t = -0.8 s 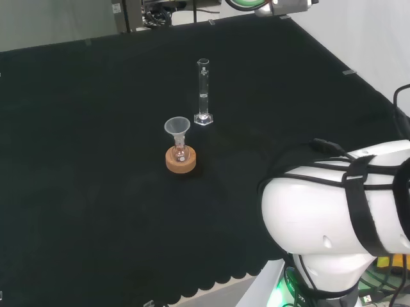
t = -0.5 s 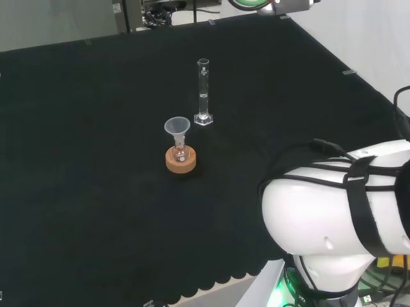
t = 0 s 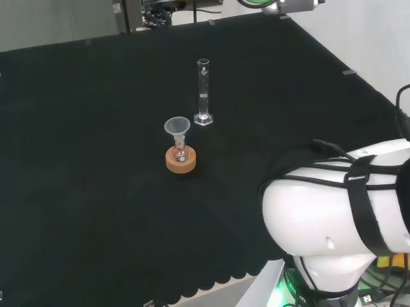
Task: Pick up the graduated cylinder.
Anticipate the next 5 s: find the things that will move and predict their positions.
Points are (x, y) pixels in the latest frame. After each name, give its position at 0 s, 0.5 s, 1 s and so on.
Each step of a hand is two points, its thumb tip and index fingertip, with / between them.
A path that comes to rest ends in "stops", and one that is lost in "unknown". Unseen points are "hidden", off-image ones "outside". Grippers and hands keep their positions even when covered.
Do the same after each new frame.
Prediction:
white and black robot hand: outside outside outside (212, 34)/(211, 22) (210, 45)/(212, 26) (215, 33)/(215, 13) (224, 27)/(227, 4) (219, 53)/(222, 30) (214, 73)/(218, 50) (214, 80)/(216, 56) (209, 87)/(210, 63)

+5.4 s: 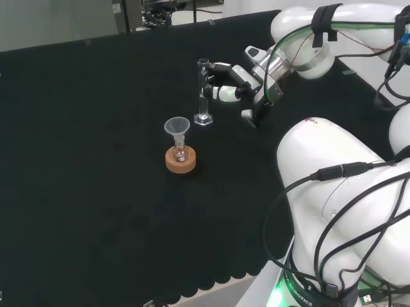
glass graduated cylinder: (204, 93) (204, 93) (204, 93) (204, 93) (204, 93) (204, 93) (204, 93) (205, 92) (209, 91) (212, 86) (216, 79)
white and black robot hand: (204, 92)/(206, 67) (202, 93)/(203, 68) (199, 97)/(197, 71) (195, 99)/(193, 75) (197, 98)/(195, 75) (193, 100)/(191, 79) (194, 101)/(191, 80) (196, 100)/(194, 80) (204, 96)/(201, 81) (206, 90)/(205, 78) (209, 83)/(208, 70)

